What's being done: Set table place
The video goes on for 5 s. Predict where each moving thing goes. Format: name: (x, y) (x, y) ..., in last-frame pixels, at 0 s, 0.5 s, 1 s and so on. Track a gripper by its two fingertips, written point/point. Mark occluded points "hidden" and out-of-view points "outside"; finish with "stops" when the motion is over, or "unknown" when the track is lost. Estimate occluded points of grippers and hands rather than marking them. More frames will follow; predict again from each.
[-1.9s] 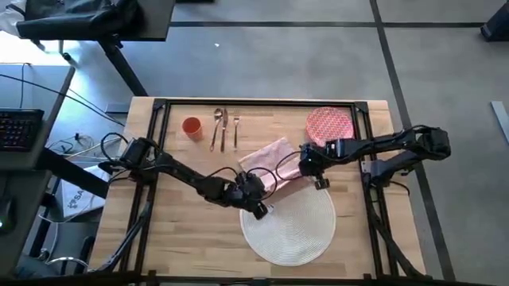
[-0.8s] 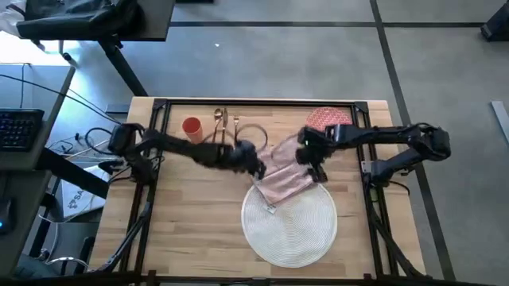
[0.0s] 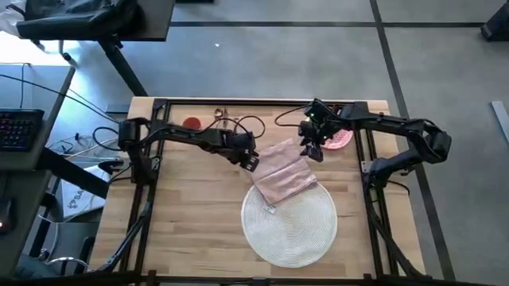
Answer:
pink cloth napkin: (278, 171) (278, 171) (282, 171) (287, 175) (287, 176) (286, 177) (286, 181) (286, 185) stops
left gripper: (248, 164)/(258, 155) (250, 164)/(259, 155) (260, 163)/(263, 160) (265, 178)/(267, 176) (265, 178)/(267, 176) (263, 178)/(266, 176) (264, 187)/(266, 184) (264, 196)/(266, 193) (262, 194)/(267, 188) (258, 185)/(268, 175) (260, 192)/(269, 181)
right gripper: (300, 155)/(301, 144) (299, 155)/(300, 144) (294, 151)/(294, 148) (293, 152)/(292, 149) (290, 153)/(288, 149) (293, 154)/(291, 151) (298, 167)/(295, 164) (303, 181)/(300, 177) (304, 181)/(302, 175) (303, 174)/(302, 164) (303, 174)/(302, 164)

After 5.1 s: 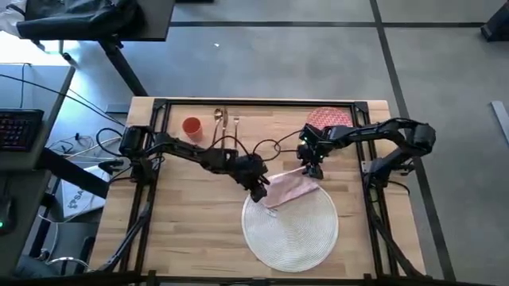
pink cloth napkin: (287, 188) (275, 178) (263, 168) (220, 176) (231, 174) (233, 172) (232, 170) (231, 169) (229, 168) (219, 152) (215, 175)
left gripper: (261, 195)/(270, 184) (242, 191)/(248, 183) (223, 187)/(226, 182) (188, 178)/(192, 173) (194, 171)/(197, 166) (207, 180)/(213, 174) (222, 191)/(231, 186) (224, 186)/(229, 182) (215, 173)/(217, 170) (207, 155)/(209, 152) (199, 167)/(202, 164)
right gripper: (303, 174)/(301, 165) (284, 166)/(282, 160) (265, 158)/(262, 154) (226, 161)/(224, 158) (233, 158)/(230, 155) (235, 156)/(233, 152) (237, 153)/(235, 150) (238, 154)/(236, 151) (241, 168)/(238, 164) (235, 159)/(234, 155) (234, 189)/(232, 185)

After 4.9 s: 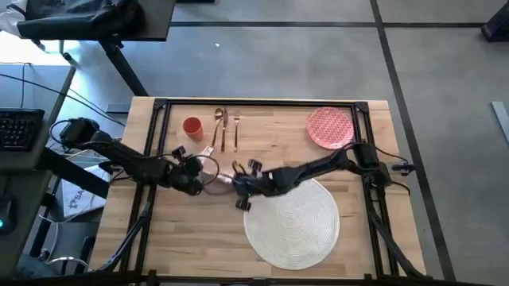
pink cloth napkin: (216, 173) (211, 182) (208, 188) (208, 189) (208, 196) (209, 201) (212, 212) (205, 216) (196, 215) (194, 205) (192, 199)
round white placemat: (291, 220) (291, 220) (291, 220) (291, 220) (291, 220) (291, 220) (289, 219) (281, 211) (273, 194) (269, 197) (265, 199)
left gripper: (200, 166)/(204, 164) (193, 169)/(197, 166) (188, 171)/(191, 168) (187, 180)/(191, 177) (191, 186)/(194, 182) (203, 200)/(207, 197) (212, 214)/(216, 211) (208, 219)/(212, 216) (200, 218)/(204, 215) (198, 209)/(202, 206) (193, 206)/(201, 200)
right gripper: (235, 186)/(234, 182) (228, 204)/(227, 199) (226, 208)/(224, 201) (227, 189)/(226, 179) (234, 200)/(232, 191) (242, 205)/(239, 196) (261, 209)/(257, 201) (267, 207)/(264, 202) (266, 192)/(264, 189) (261, 197)/(259, 193) (250, 196)/(246, 187)

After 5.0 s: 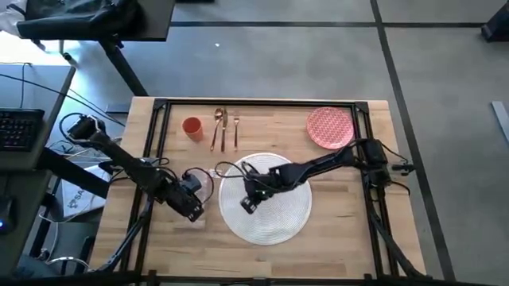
red patterned plate: (330, 128) (330, 128) (330, 128) (330, 128) (329, 128) (310, 137) (308, 138) (308, 138) (306, 139) (300, 141) (292, 146)
left gripper: (193, 206)/(201, 200) (193, 206)/(203, 197) (201, 201)/(210, 192) (226, 169)/(232, 159) (246, 141)/(253, 129) (253, 136)/(261, 126) (270, 139)/(277, 128) (278, 142)/(285, 130) (282, 144)/(289, 133) (277, 143)/(284, 132) (250, 139)/(257, 127)
right gripper: (250, 195)/(246, 187) (267, 154)/(262, 144) (311, 131)/(307, 122) (324, 123)/(320, 116) (316, 131)/(314, 126) (295, 135)/(291, 130) (318, 121)/(314, 113) (322, 128)/(318, 119) (319, 132)/(317, 127) (315, 134)/(312, 132) (309, 137)/(307, 134)

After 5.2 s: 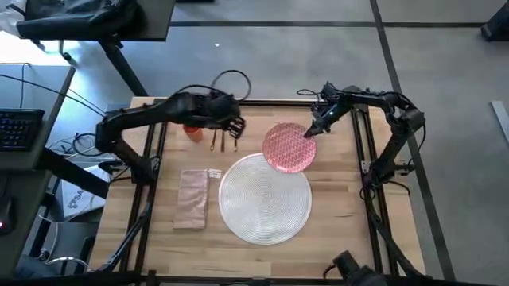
red patterned plate: (289, 148) (270, 182) (261, 190) (261, 190) (262, 189) (262, 189) (261, 190) (256, 195) stops
left gripper: (236, 137)/(243, 125) (209, 140)/(217, 129) (201, 148)/(211, 139) (201, 153)/(211, 144) (202, 152)/(211, 143) (203, 152)/(212, 142) (203, 152)/(212, 142) (205, 150)/(214, 140) (217, 141)/(222, 130) (223, 136)/(229, 129) (229, 130)/(236, 128)
right gripper: (306, 137)/(304, 135) (285, 166)/(282, 164) (276, 175)/(273, 172) (275, 176)/(271, 169) (275, 176)/(271, 163) (276, 178)/(270, 167) (274, 181)/(267, 173) (272, 183)/(264, 175) (282, 159)/(274, 152) (302, 148)/(294, 138) (322, 136)/(314, 124)

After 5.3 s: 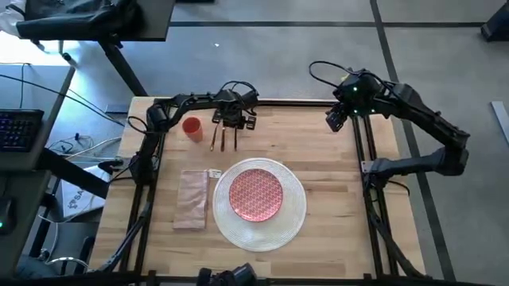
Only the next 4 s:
metal fork: (236, 132) (236, 130) (221, 166) (204, 196) (193, 205) stops
left gripper: (233, 127)/(240, 127) (234, 126)/(239, 127) (220, 161)/(224, 162) (203, 190)/(208, 190) (192, 199)/(196, 199) (189, 197)/(195, 197) (186, 199)/(197, 199) (212, 155)/(223, 156) (215, 114)/(226, 114)
right gripper: (334, 130)/(326, 115) (333, 128)/(326, 113) (331, 126)/(321, 109) (327, 126)/(315, 109) (323, 128)/(309, 112) (323, 128)/(309, 112) (323, 128)/(309, 112) (324, 130)/(310, 113) (326, 131)/(312, 116)

